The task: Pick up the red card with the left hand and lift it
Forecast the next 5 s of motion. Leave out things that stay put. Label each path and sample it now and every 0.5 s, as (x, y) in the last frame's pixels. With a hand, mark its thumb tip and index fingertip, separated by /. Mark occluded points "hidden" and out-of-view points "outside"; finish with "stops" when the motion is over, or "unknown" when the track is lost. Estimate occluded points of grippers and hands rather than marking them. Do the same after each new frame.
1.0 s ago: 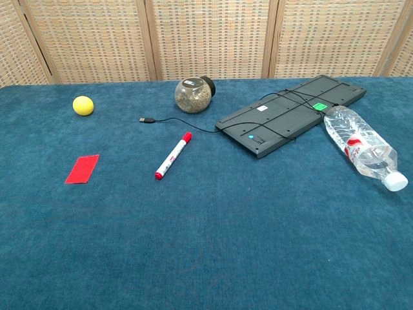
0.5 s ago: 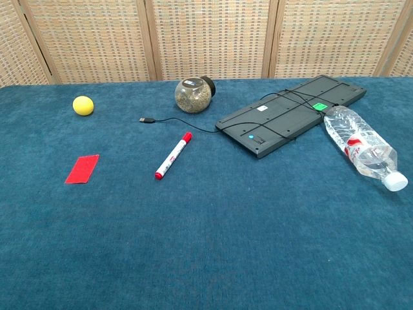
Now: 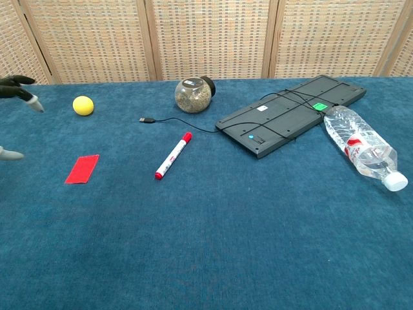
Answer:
left robot hand: (23, 156)/(43, 111) (61, 176)/(76, 140) (74, 181)/(85, 147) (80, 185)/(89, 153) (83, 174)/(90, 143) (77, 169)/(87, 139) (74, 182)/(82, 157) (76, 184)/(83, 164) (80, 183)/(85, 167) (83, 177)/(82, 169) (83, 171)/(80, 170)

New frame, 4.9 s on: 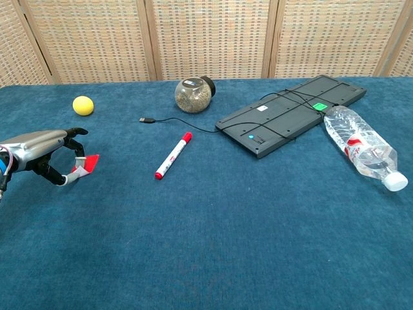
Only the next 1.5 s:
red card: (85, 165) (84, 165) (83, 151) (105, 105)
left robot hand: (83, 170)/(80, 170) (83, 173)/(79, 172) (84, 145)/(81, 142) (94, 99)/(91, 95)

